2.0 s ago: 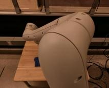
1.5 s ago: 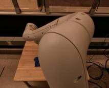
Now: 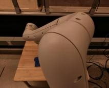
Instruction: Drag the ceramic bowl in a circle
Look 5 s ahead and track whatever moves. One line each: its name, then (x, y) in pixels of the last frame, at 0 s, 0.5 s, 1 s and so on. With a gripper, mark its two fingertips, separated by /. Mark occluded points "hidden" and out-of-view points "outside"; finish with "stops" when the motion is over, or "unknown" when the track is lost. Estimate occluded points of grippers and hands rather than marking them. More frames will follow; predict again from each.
robot's right gripper: (43, 49)/(45, 38) (43, 49)/(45, 38) (40, 50)/(43, 39) (46, 50)/(50, 40) (52, 52)/(57, 43) (56, 54)/(62, 46) (54, 55)/(61, 47) (62, 56)/(68, 48) (65, 57)/(71, 49) (64, 56)/(66, 47) (64, 58)/(63, 48)

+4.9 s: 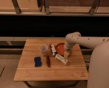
orange ceramic bowl: (63, 49) (63, 49) (63, 49) (63, 49) (63, 49) (62, 49) (61, 47) (59, 46) (56, 45) (56, 46) (62, 48)
white and dark snack packet: (53, 49) (53, 49) (53, 49) (53, 49) (53, 49) (53, 49) (52, 49) (52, 49) (50, 50) (49, 50) (49, 51)
robot's right gripper: (64, 58)/(63, 48) (62, 57)/(63, 47) (67, 56)/(68, 47) (69, 57)/(68, 48) (67, 58)/(65, 49) (64, 56)/(63, 52) (62, 53)/(62, 52) (58, 51)/(58, 51) (55, 50)/(55, 50) (55, 52)/(55, 52) (61, 55)/(61, 54)

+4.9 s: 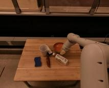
orange ceramic bowl: (60, 48) (67, 48) (72, 48) (66, 45) (60, 45) (58, 45) (55, 47) (54, 48) (59, 47) (59, 45) (53, 45)
robot's right gripper: (60, 54)/(60, 54) (67, 56)/(67, 56) (69, 53)/(69, 53) (63, 50)/(63, 49) (58, 49)/(58, 48) (58, 49)/(58, 48) (53, 52)/(53, 52) (54, 54)/(54, 54) (60, 54)/(59, 53) (59, 49)/(59, 49) (52, 50)/(52, 50)

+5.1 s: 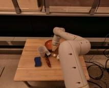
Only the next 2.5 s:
orange ceramic bowl: (52, 45) (54, 50) (60, 51) (55, 48) (52, 47) (52, 48)
clear plastic cup: (42, 51) (40, 52) stops
white and dark snack packet: (47, 52) (45, 53) stops
plastic bottle with white label: (63, 59) (65, 59) (69, 59) hidden hidden (69, 59)
robot's right gripper: (52, 51)/(52, 51) (54, 57)/(54, 56) (59, 57)/(59, 57) (57, 52)/(57, 51) (52, 53)/(51, 53) (55, 55)/(54, 51)

